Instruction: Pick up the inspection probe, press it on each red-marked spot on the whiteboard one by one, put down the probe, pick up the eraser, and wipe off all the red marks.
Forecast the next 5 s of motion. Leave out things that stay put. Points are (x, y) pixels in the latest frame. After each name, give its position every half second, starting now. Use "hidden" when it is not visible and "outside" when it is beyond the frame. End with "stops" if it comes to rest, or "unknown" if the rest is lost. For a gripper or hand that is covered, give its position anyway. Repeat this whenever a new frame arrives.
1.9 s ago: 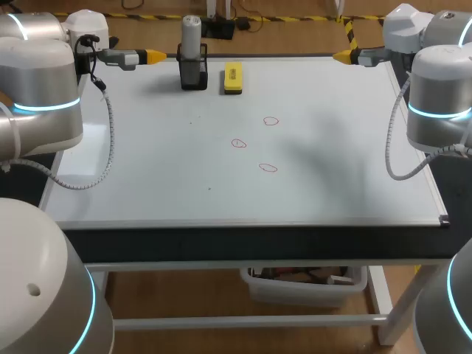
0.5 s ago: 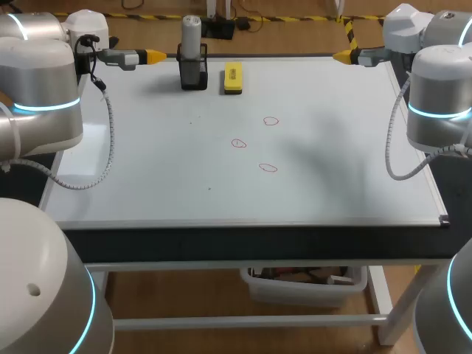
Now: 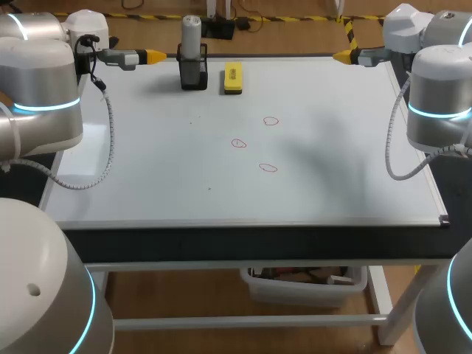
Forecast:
grey cylindrical inspection probe: (191, 51) (191, 51) (191, 51) (191, 51) (191, 51) (191, 51) (191, 51) (191, 48) (190, 41) (189, 33) (187, 23)
robot's left gripper: (139, 47) (143, 42) (154, 37) (164, 30) (177, 29) (187, 32) (194, 33) (198, 34) (196, 33) (194, 21) (191, 6)

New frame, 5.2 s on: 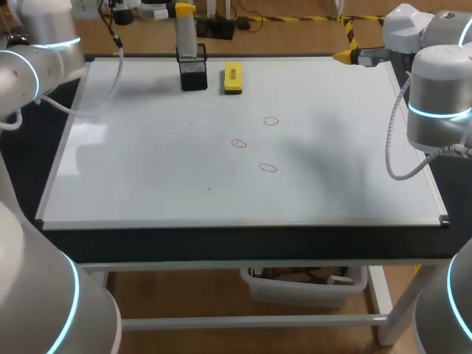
grey cylindrical inspection probe: (185, 18) (164, 10) (139, 24) (131, 33) (128, 37) stops
robot's left gripper: (189, 0) outside (144, 6) (132, 18) stops
robot's right gripper: (358, 40) (358, 40) (358, 40) (358, 40) (354, 41) (343, 45) (322, 44) (300, 45) (296, 42) (289, 46) (269, 54)

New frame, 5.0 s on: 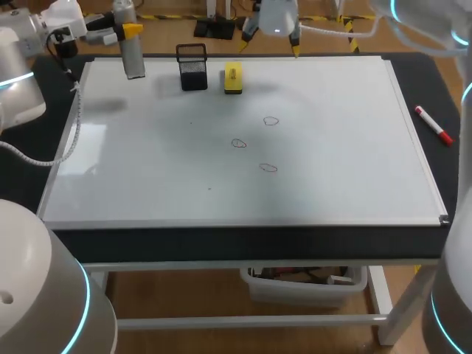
yellow whiteboard eraser: (233, 78) (233, 78) (233, 78) (233, 78) (233, 78) (233, 78) (235, 77) (242, 73) (249, 68) (276, 72) (303, 76)
robot's right gripper: (269, 54) (252, 62) (243, 68) (238, 70) (238, 74) (240, 75) (241, 76) (242, 72) (252, 64) (279, 69) (308, 74)

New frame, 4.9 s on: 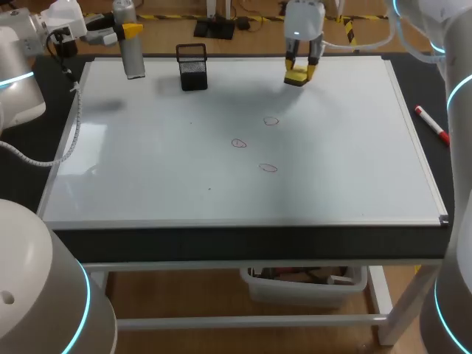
grey cylindrical inspection probe: (129, 39) (129, 39) (129, 39) (129, 39) (130, 40) (136, 42) (143, 44) (172, 59) (206, 81) (224, 95) (233, 103)
yellow whiteboard eraser: (298, 75) (322, 77) (337, 80) (344, 83) stops
robot's left gripper: (131, 20) (131, 20) (131, 20) (131, 20) (131, 20) (131, 20) (142, 21) (177, 40) (212, 62) (230, 77) (240, 85)
robot's right gripper: (302, 73) (326, 74) (341, 77) (348, 80) stops

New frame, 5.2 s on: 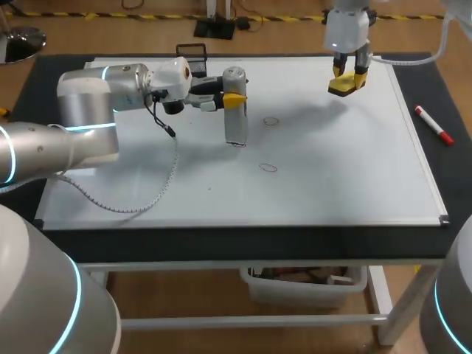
grey cylindrical inspection probe: (235, 105) (236, 109) (236, 112) (236, 113) (231, 104) (210, 84) (180, 66) (160, 57) (154, 58) stops
yellow whiteboard eraser: (347, 84) (347, 84) (347, 84) (347, 84) (347, 84) (347, 84) (347, 84) (346, 84) (345, 84) (316, 88) (273, 105)
robot's left gripper: (241, 87) (243, 93) (242, 96) (241, 96) (240, 91) (218, 68) (182, 45) (161, 37) (156, 39) stops
robot's right gripper: (350, 81) (350, 81) (350, 81) (350, 81) (350, 81) (350, 81) (350, 81) (350, 81) (350, 81) (319, 85) (275, 99)

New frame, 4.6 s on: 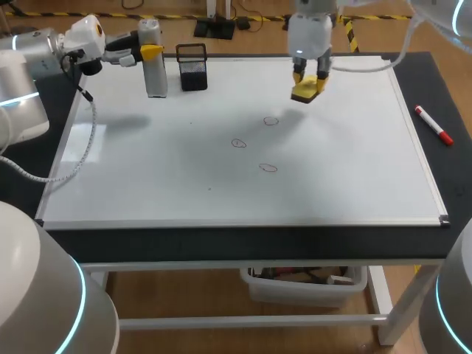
yellow whiteboard eraser: (308, 89) (265, 109) (238, 126) (232, 137) (230, 142) (231, 146) (237, 145) (246, 134) (255, 123) (254, 124) (245, 135)
robot's right gripper: (311, 86) (266, 104) (239, 124) (233, 133) (232, 138) (232, 142) (239, 141) (244, 139) (256, 115) (251, 123) (234, 135)

